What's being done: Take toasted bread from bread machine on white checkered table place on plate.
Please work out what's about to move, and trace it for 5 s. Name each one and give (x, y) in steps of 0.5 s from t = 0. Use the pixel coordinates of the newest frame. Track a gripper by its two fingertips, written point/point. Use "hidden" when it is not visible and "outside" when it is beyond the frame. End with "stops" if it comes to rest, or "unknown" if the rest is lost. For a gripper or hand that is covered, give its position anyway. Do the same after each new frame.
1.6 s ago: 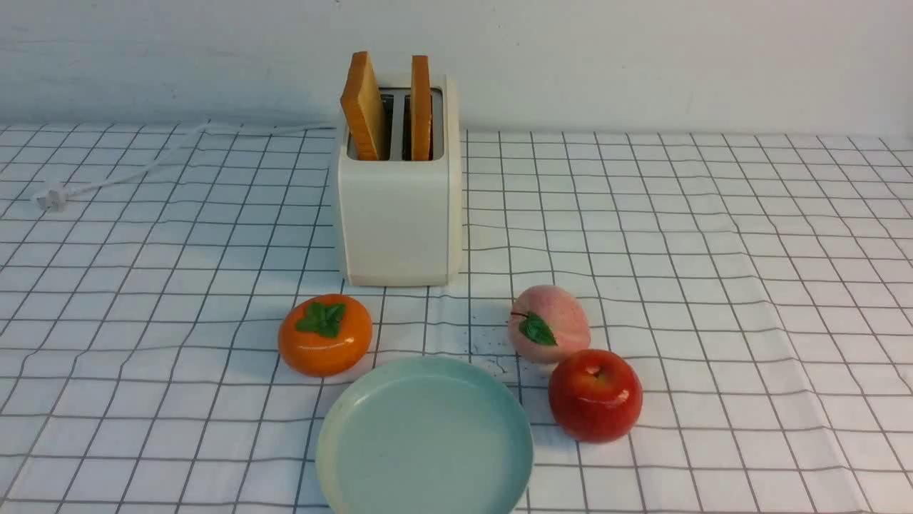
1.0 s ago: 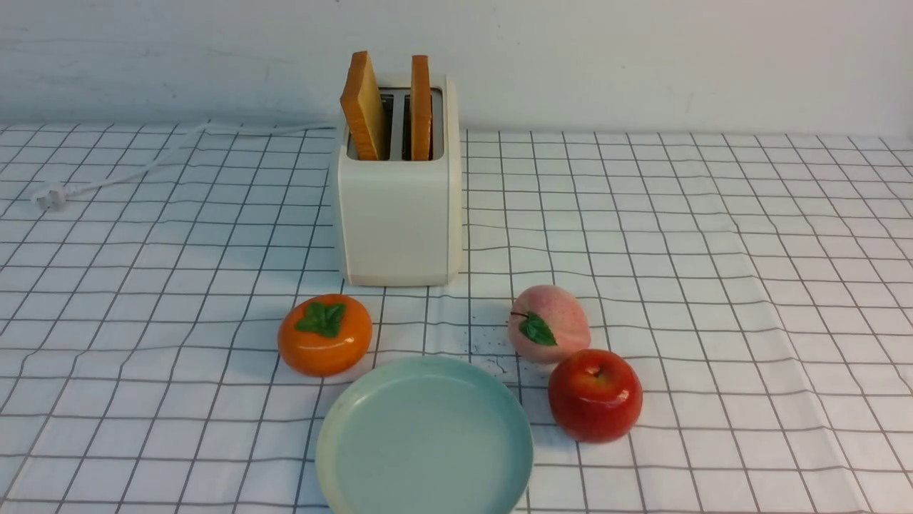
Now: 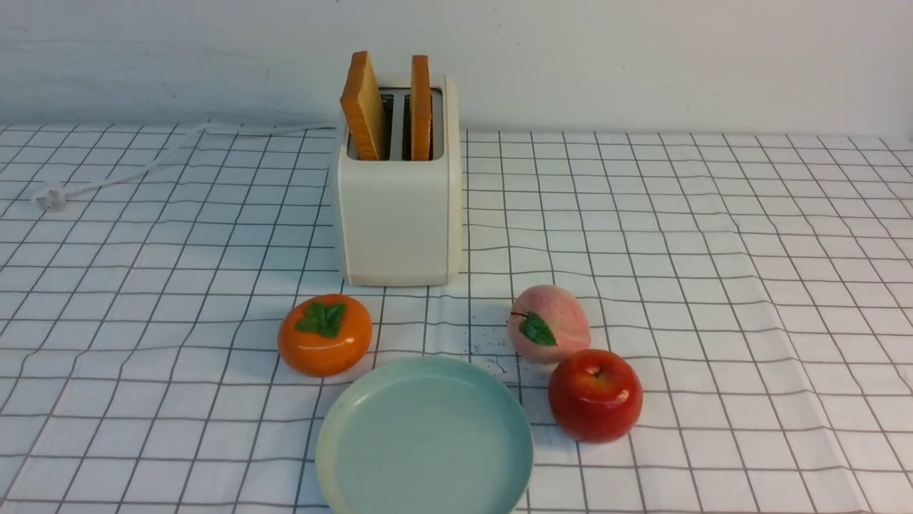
slice of toasted bread: (365, 116) (365, 116) (365, 116) (365, 116) (365, 116) (365, 116) (365, 116) (366, 116) (369, 114) (370, 96) (372, 44)
robot's left gripper: outside outside outside outside (131, 218)/(131, 218) (320, 135)/(321, 135) (315, 121)/(360, 117) (340, 82)/(388, 75) (351, 103)/(388, 98) (361, 89)/(370, 88) outside

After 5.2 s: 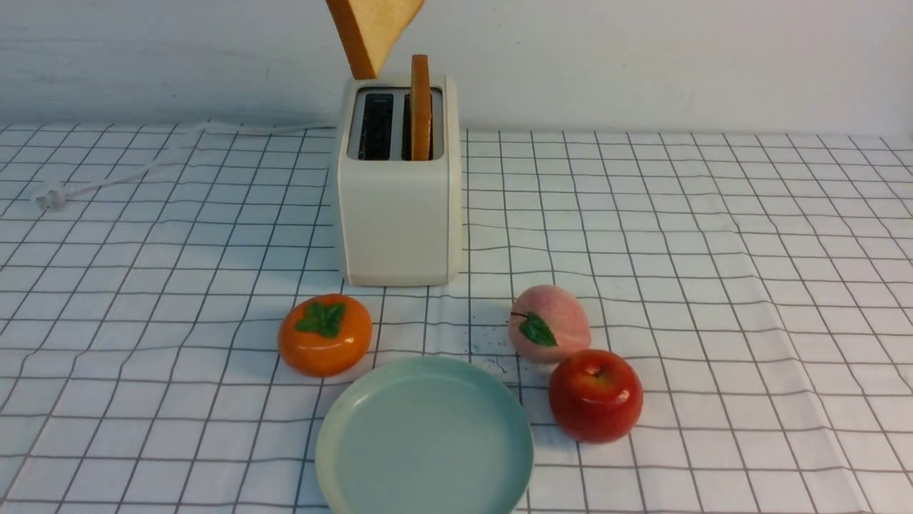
slice of toasted bread: (375, 10) (405, 376) (439, 425) (439, 447) (422, 449) stops
robot's left gripper: outside (366, 279)/(377, 278) (418, 368)/(426, 364) (391, 400)/(426, 392) (330, 256)/(390, 257) (203, 217)/(203, 217) outside outside outside outside outside
robot's right gripper: outside outside outside outside outside (898, 246)/(900, 245) (605, 204)/(607, 204) (447, 143)/(482, 137) (389, 118)/(443, 112) (407, 113)/(431, 113) (412, 108)/(425, 108)

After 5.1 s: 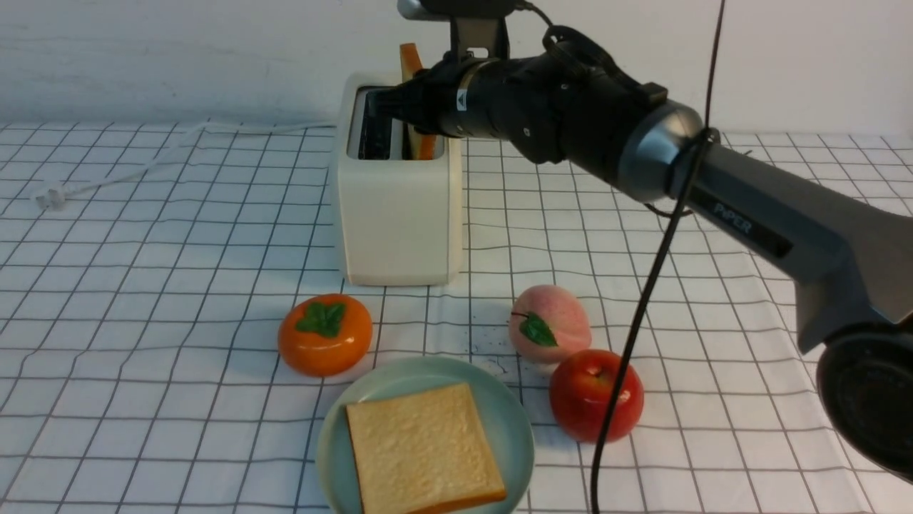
slice of toasted bread: (418, 109) (413, 79) (435, 74) (552, 218) (503, 326) (421, 406) (402, 438) (416, 442) (428, 449) (435, 454) (435, 454)
robot's right gripper: (412, 98)/(426, 98) (415, 50)/(430, 50) (430, 10)/(448, 7) (537, 125)/(553, 117) (544, 340)/(559, 336) (403, 385)/(415, 385) (415, 401)/(429, 403) (426, 412)/(468, 409) (467, 345)/(511, 328) (588, 307)/(599, 302) outside

